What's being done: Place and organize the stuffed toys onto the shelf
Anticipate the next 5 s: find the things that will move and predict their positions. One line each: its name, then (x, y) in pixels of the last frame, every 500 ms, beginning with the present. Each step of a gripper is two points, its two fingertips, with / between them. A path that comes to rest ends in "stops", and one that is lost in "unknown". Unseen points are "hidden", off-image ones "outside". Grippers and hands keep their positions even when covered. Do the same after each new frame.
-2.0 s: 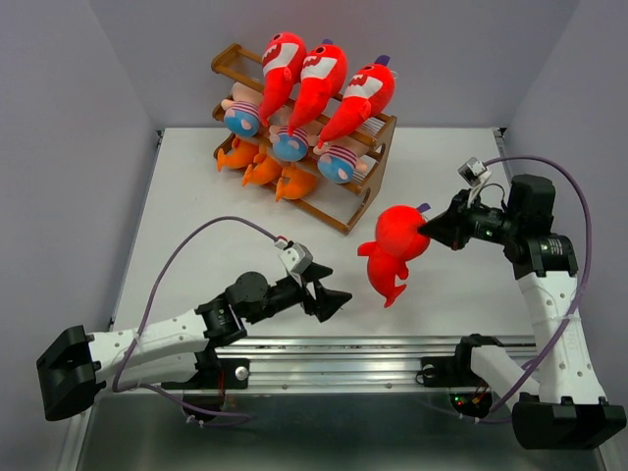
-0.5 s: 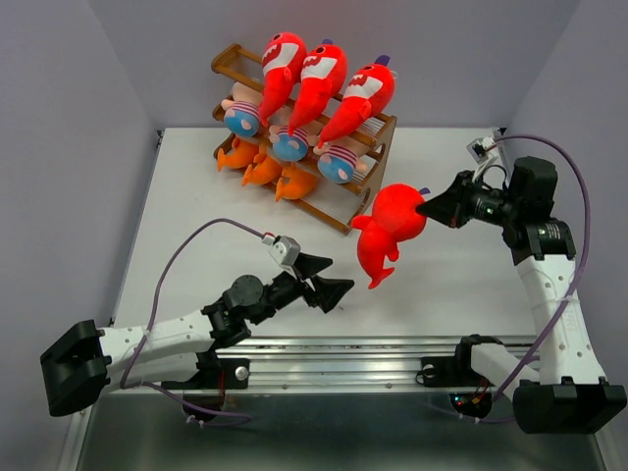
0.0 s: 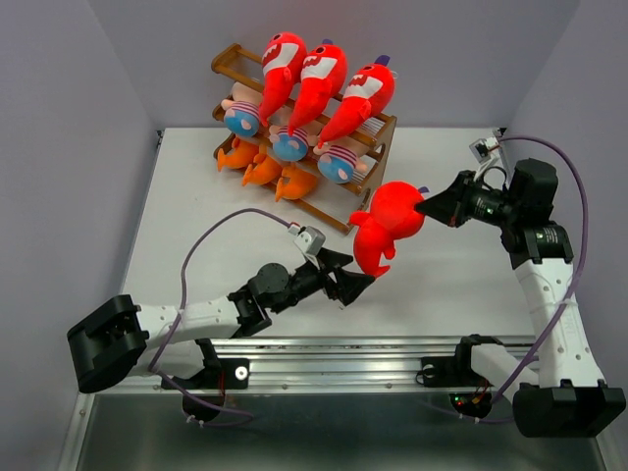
red shark plush toy: (388, 226) (389, 228) (381, 229) (357, 227) (333, 213) (308, 152) (283, 92) (244, 42) (218, 24) (233, 47) (241, 53)
robot's left gripper: (354, 256)/(374, 275) (365, 253)/(381, 267) (372, 260)/(372, 260) (351, 263)/(351, 263) (318, 256)/(318, 256) (300, 224)/(300, 224) (280, 139)/(280, 139) (226, 79)/(226, 79) (223, 63)/(223, 63) (238, 76)/(238, 76) (242, 84)/(242, 84)
robot's right gripper: (416, 204)/(416, 204) (416, 206)/(416, 206) (415, 209)/(416, 209) (414, 214)/(429, 206) (417, 213)/(439, 202) (413, 228)/(438, 216) (411, 247)/(435, 233) (412, 245)/(438, 230) stops

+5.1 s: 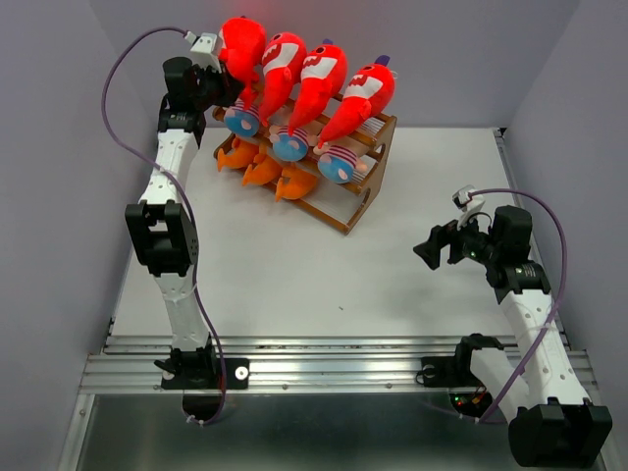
robot's left gripper: (243, 84)/(243, 84) (240, 84)/(248, 85) (234, 83)/(253, 86) (229, 80)/(253, 84) (207, 60)/(234, 64) (203, 66)/(229, 64) (216, 81)/(235, 75) (231, 75)/(231, 75) (231, 73)/(231, 73) stops

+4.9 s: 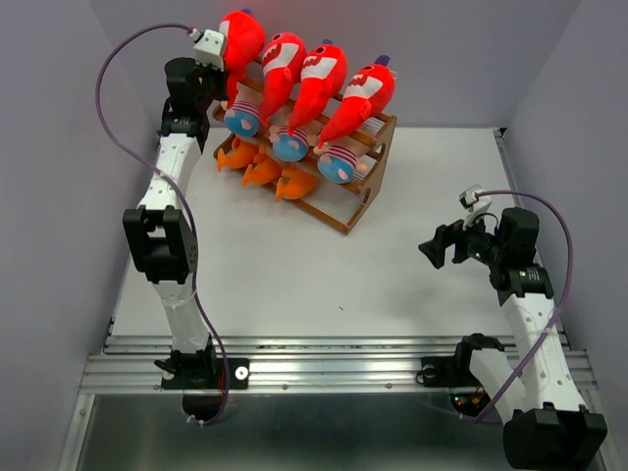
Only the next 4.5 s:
robot's left gripper: (226, 71)/(226, 71) (221, 73)/(231, 76) (220, 72)/(239, 77) (226, 70)/(245, 77) (226, 66)/(251, 74) (217, 61)/(251, 73) (199, 109)/(237, 116) (210, 200)/(243, 204) (207, 205)/(241, 209) (208, 205)/(241, 209)
robot's right gripper: (420, 244)/(446, 229) (420, 244)/(447, 229) (420, 244)/(447, 229) (420, 244)/(447, 229) (420, 244)/(447, 229) (420, 244)/(447, 229) (424, 242)/(452, 228) (442, 225)/(476, 221) (477, 208)/(512, 220) (483, 207)/(517, 222)

